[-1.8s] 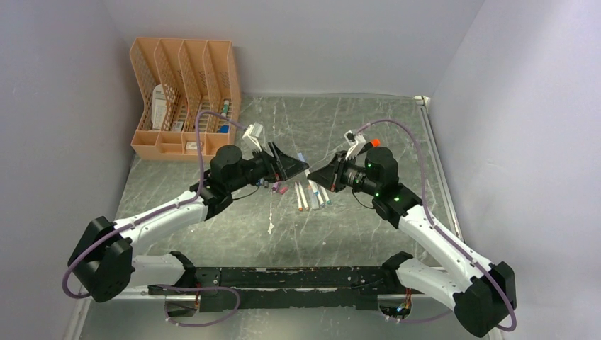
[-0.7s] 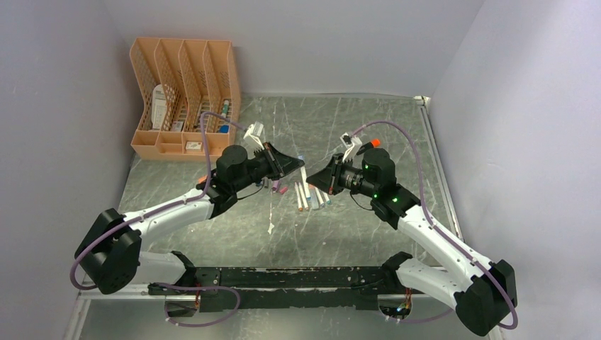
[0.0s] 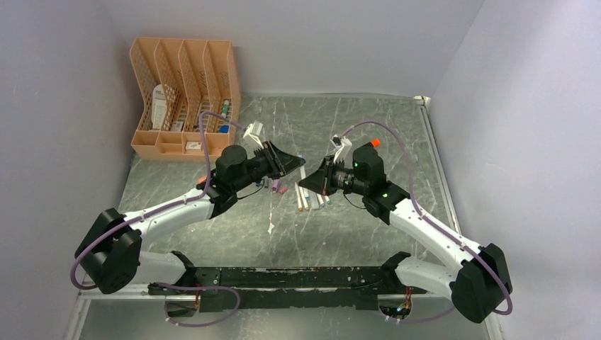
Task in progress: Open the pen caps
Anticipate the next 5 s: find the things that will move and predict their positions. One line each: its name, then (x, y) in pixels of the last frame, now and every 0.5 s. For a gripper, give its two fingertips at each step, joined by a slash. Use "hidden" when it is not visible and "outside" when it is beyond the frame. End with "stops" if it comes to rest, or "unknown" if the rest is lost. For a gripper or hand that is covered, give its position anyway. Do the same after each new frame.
white pen with blue end: (304, 180) (303, 182) (304, 183) (308, 196) (313, 203) (319, 196) (325, 188) stops
robot's left gripper: (302, 161)/(305, 160) (304, 162)/(304, 161) (304, 162)/(304, 162) (282, 112)/(282, 112) (263, 143)/(263, 143) (257, 164)/(257, 164) (255, 170)/(256, 170) (253, 174)/(254, 173) (253, 180)/(257, 180) (246, 180)/(262, 178) (244, 173)/(267, 170)
robot's right gripper: (301, 183)/(302, 182) (300, 186)/(301, 185) (298, 180)/(299, 180) (300, 219)/(301, 219) (325, 185)/(327, 185) (328, 181)/(330, 181) (321, 182)/(328, 180) (320, 177)/(329, 176) (320, 176)/(333, 174) (345, 145)/(365, 150) (353, 140)/(372, 148)

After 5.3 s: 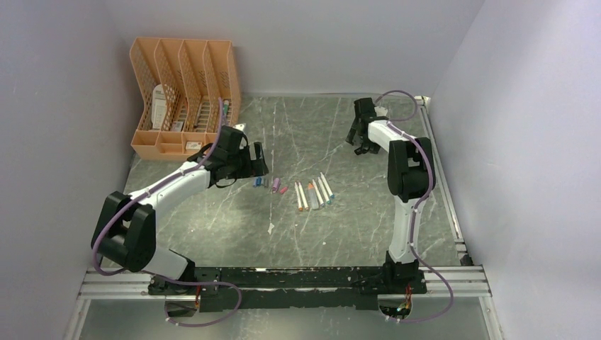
black highlighter with orange tip: (366, 147) (363, 150) (351, 156) (319, 172) (302, 184) (299, 184) (297, 183) (298, 182) (299, 182) (300, 184) (300, 187)
bright orange highlighter cap: hidden hidden hidden (316, 158) (297, 169) (294, 168) (294, 166) (295, 164) (296, 163) (297, 165) (298, 168)
robot's left gripper: (245, 174)/(268, 171) (247, 175)/(269, 173) (259, 170)/(279, 168) (282, 167)/(294, 165) (292, 172)/(302, 169) (297, 169)/(298, 169) (298, 170)/(299, 170) (300, 165)/(300, 166) (302, 166)/(301, 166) (305, 167)/(305, 168) (307, 166)/(307, 167)
robot's right gripper: (355, 144)/(371, 151) (362, 150)/(367, 152) (350, 149)/(356, 150) (307, 181)/(311, 180) (298, 182)/(302, 180) (294, 185)/(298, 184) (301, 179)/(309, 176) (305, 192)/(307, 187) (302, 185)/(301, 181) (297, 182)/(297, 181) (295, 186)/(296, 185)

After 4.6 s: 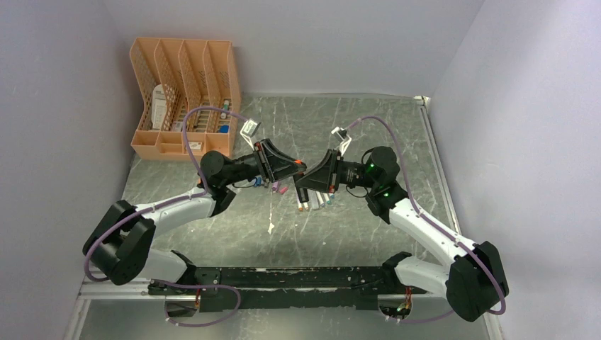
black highlighter with orange tip: (300, 184) (300, 189) (300, 190) (303, 185) (303, 226) (311, 196) (332, 181) stops
bright orange highlighter cap: (298, 165) (298, 169) (298, 171) hidden (275, 104) (265, 137) (255, 167) (254, 170) (253, 171) stops
robot's left gripper: (306, 166)/(305, 168) (307, 166)/(307, 167) (307, 168)/(307, 170) (310, 162)/(311, 163) (278, 88)/(279, 88) (268, 137)/(270, 137) (259, 163)/(261, 163) (259, 165)/(261, 165) (258, 167)/(260, 167) (255, 168)/(258, 167) (251, 171)/(254, 171)
robot's right gripper: (296, 183)/(296, 181) (295, 187)/(296, 186) (295, 186)/(295, 185) (297, 183)/(298, 182) (299, 231)/(300, 231) (310, 194)/(314, 194) (343, 181)/(346, 180) (337, 178)/(340, 177) (333, 178)/(341, 175) (331, 166)/(345, 164) (329, 183)/(344, 181)

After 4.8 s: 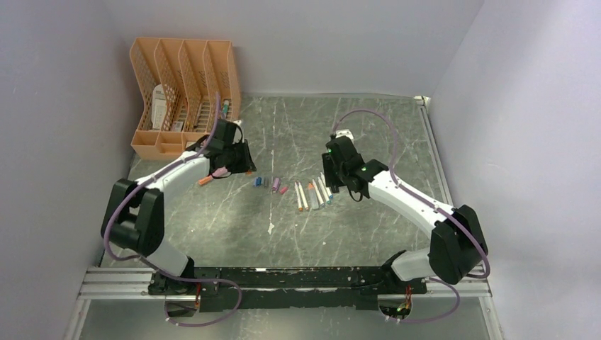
robot's left gripper: (252, 170)/(256, 169) (252, 178)/(256, 178) (249, 178)/(256, 178) (239, 175)/(260, 175) (216, 171)/(240, 160) (214, 189)/(229, 171) (202, 196)/(211, 175) (201, 191)/(207, 169) (201, 190)/(206, 172) (201, 192)/(204, 183) (201, 192)/(207, 174)
robot's right gripper: (329, 178)/(344, 175) (327, 184)/(342, 182) (325, 185)/(340, 182) (325, 185)/(340, 183) (324, 187)/(339, 184) (324, 187)/(338, 184) stops

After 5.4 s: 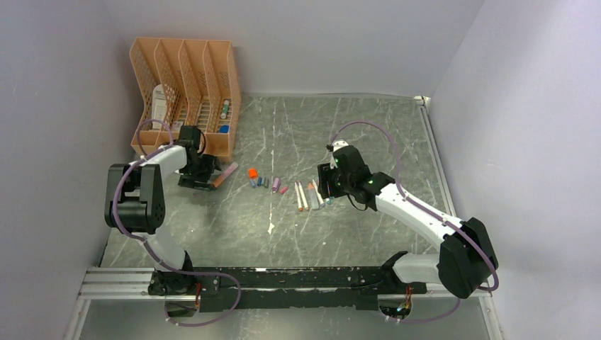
pink highlighter: (226, 174) (227, 173) (225, 173) (211, 172) (209, 172) (209, 171) (209, 171) (209, 177) (215, 179) (227, 177) (266, 177)
pale orange highlighter cap: (219, 181) (220, 181) (218, 181) (203, 177) (202, 177) (202, 177) (202, 177) (200, 179) hidden hidden hidden
robot's left gripper: (215, 191)/(220, 173) (224, 193)/(228, 175) (224, 191)/(226, 173) (208, 190)/(208, 172) (198, 193)/(202, 174) (203, 187)/(204, 166) (206, 184)/(204, 167) (203, 186)/(202, 177) (204, 186)/(206, 181) (217, 172)/(221, 167) (262, 169)/(268, 165)
robot's right gripper: (319, 189)/(334, 186) (319, 191)/(333, 187) (318, 190)/(332, 186) (318, 190)/(332, 186) (316, 192)/(329, 188) (315, 192)/(328, 188) (315, 192)/(329, 188) (314, 191)/(327, 187) (311, 194)/(323, 189) (297, 192)/(307, 187) (282, 186)/(291, 182)

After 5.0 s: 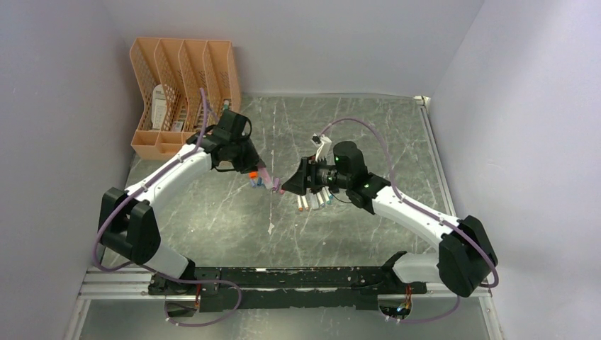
pink highlighter: (265, 177) (283, 175) (293, 174) (304, 186) (306, 192) (305, 188) (304, 181) (306, 185) (310, 193) (313, 186) hidden
pale orange highlighter cap: hidden (281, 160) (290, 161) (302, 173) (304, 177) (302, 171) (301, 163) (302, 158) (297, 134) (274, 127) (263, 152)
robot's left gripper: (259, 168)/(265, 165) (282, 170)/(287, 167) (287, 170)/(298, 165) (293, 159)/(307, 157) (303, 162)/(310, 167) (308, 166)/(311, 168) (310, 167)/(312, 168) (313, 168)/(314, 168) (299, 116)/(300, 116) (282, 113)/(284, 112) (268, 160)/(270, 160)
robot's right gripper: (282, 186)/(292, 183) (280, 181)/(291, 178) (285, 178)/(287, 178) (300, 190)/(301, 189) (299, 195)/(299, 194) (295, 183)/(296, 182) (295, 184)/(296, 182) (299, 182)/(300, 182) (302, 211)/(302, 210) (305, 193)/(307, 193) (340, 173)/(343, 173)

